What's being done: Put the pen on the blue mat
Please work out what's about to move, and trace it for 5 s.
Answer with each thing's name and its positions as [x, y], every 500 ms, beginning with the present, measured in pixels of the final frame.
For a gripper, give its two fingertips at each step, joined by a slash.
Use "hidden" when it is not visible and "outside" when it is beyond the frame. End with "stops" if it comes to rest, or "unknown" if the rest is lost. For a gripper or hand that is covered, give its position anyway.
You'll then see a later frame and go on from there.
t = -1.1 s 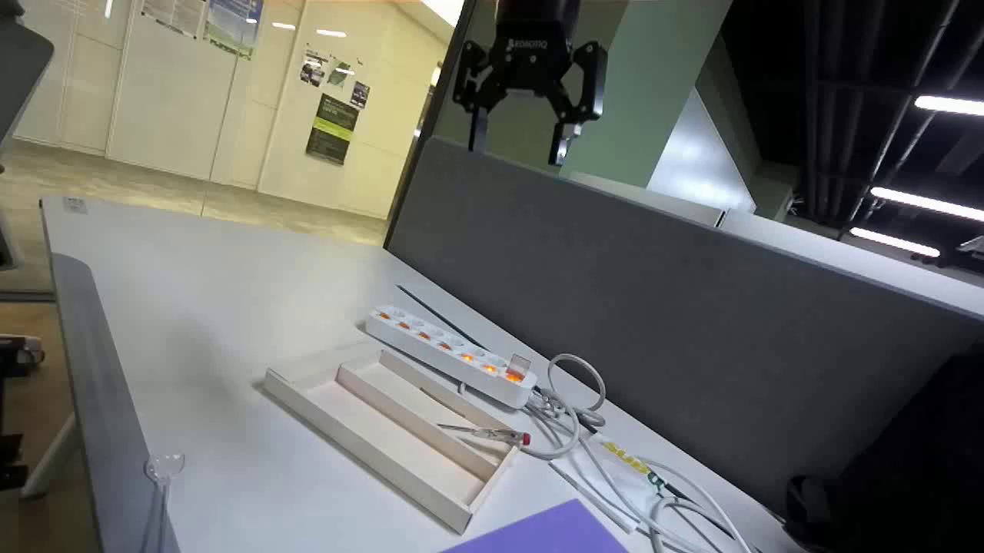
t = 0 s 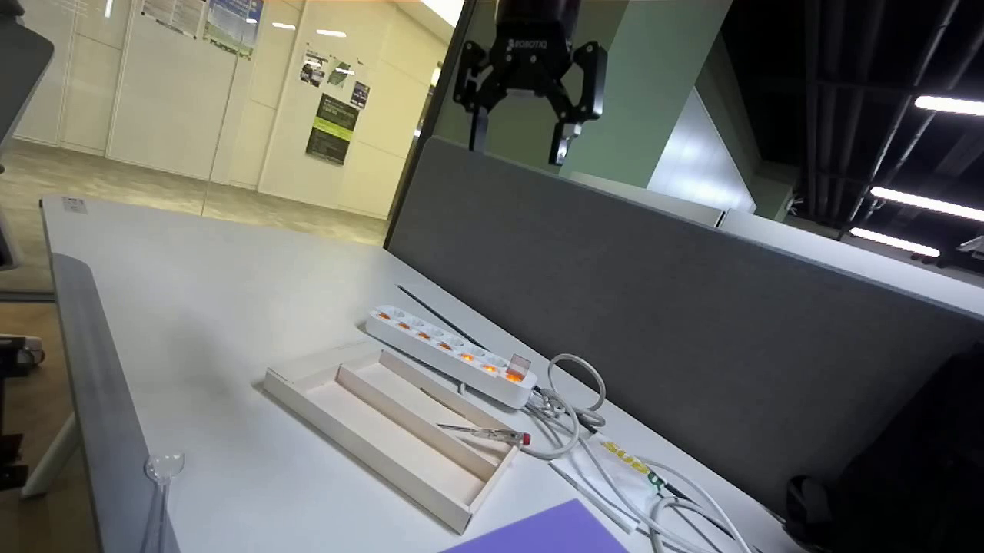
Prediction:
gripper: [555, 163]/[482, 151] [555, 198]/[483, 182] [554, 248]/[490, 228] [570, 296]/[511, 274] [575, 355]/[520, 330] [559, 396]/[516, 364] [547, 415]/[512, 382] [545, 439]/[512, 403] [549, 453]/[515, 416] [538, 453]/[505, 417] [532, 463]/[511, 438]

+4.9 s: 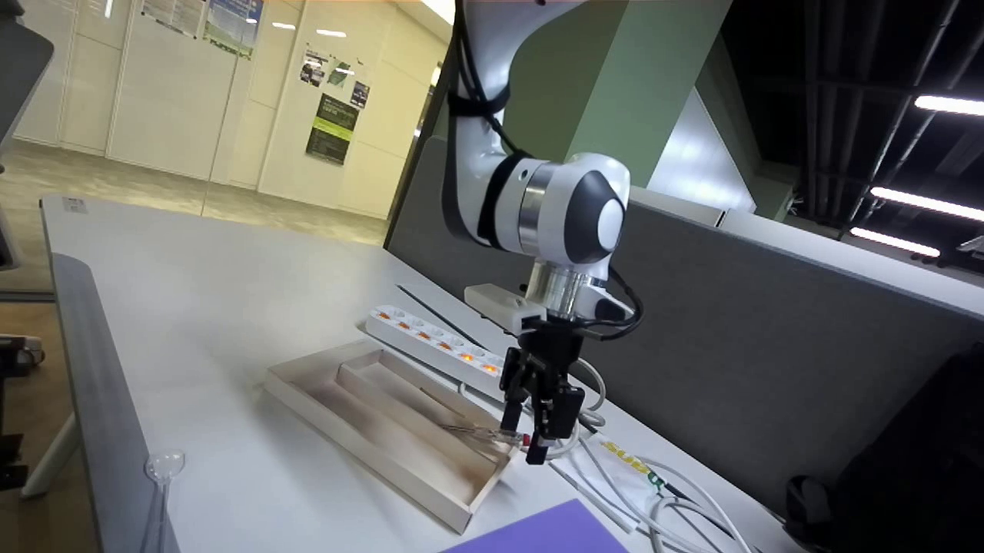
clear pen with red cap: [492, 435] [495, 440] [505, 417] [565, 385] [581, 423] [579, 436] [570, 439] [558, 484] hidden hidden hidden
gripper: [534, 462]/[508, 431] [528, 455]/[519, 444] [545, 424]/[540, 417] [620, 391]/[615, 384] [660, 442]/[654, 432] [625, 471]/[624, 461] [622, 468]/[621, 457] [614, 528]/[613, 515] outside outside outside

